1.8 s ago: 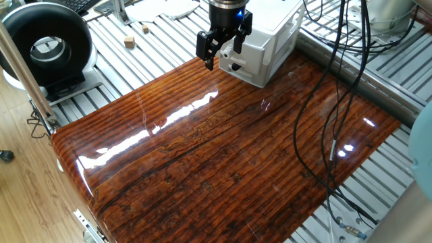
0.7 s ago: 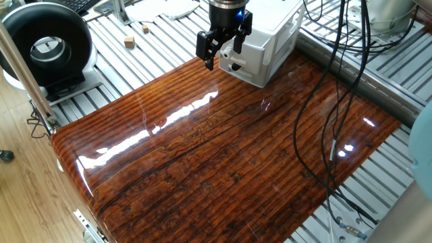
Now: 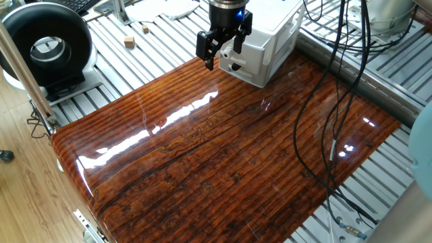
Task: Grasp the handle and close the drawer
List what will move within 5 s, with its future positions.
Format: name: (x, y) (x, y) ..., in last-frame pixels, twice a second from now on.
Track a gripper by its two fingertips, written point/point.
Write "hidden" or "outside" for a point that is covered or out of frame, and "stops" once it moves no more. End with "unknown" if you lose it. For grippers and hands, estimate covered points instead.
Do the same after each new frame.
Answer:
gripper: (209, 67)/(234, 52) (209, 67)/(234, 52) (221, 60)/(221, 59) (221, 55)/(221, 55) (217, 49)/(219, 46) (222, 42)/(221, 34) (232, 45)/(224, 31) (238, 42)/(222, 29) (238, 45)/(218, 33) (239, 49)/(218, 38) (239, 52)/(220, 39)

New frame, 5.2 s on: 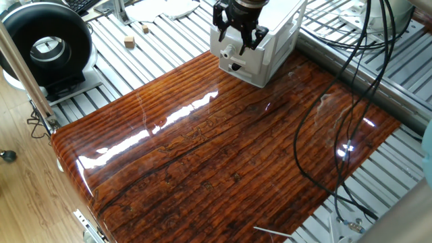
gripper: (239, 52)/(220, 40) (237, 54)/(219, 41) (236, 56)/(218, 43) (234, 58)/(217, 45) (232, 59)/(216, 47) (231, 59)/(217, 49) stops

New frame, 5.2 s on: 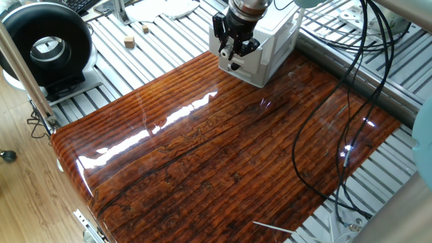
white plastic drawer with white handle: (242, 43) (242, 43) (242, 43) (243, 42) (244, 42) (244, 42) (244, 42) (244, 42) (252, 40) (254, 38) (254, 38)
gripper: (229, 57)/(219, 49) (229, 58)/(219, 49) (230, 56)/(220, 48) (232, 56)/(223, 49) (235, 60)/(225, 51) (240, 59)/(228, 50) (243, 57)/(231, 48) (248, 54)/(236, 45) (251, 52)/(239, 43) (254, 54)/(235, 41) (253, 57)/(233, 43)

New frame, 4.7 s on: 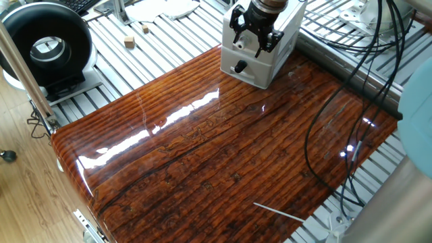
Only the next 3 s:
gripper: (254, 54)/(234, 41) (252, 59)/(232, 43) (244, 63)/(225, 46) (227, 50)/(221, 41) (219, 31)/(219, 31) (223, 23)/(223, 22) (226, 25)/(226, 24)

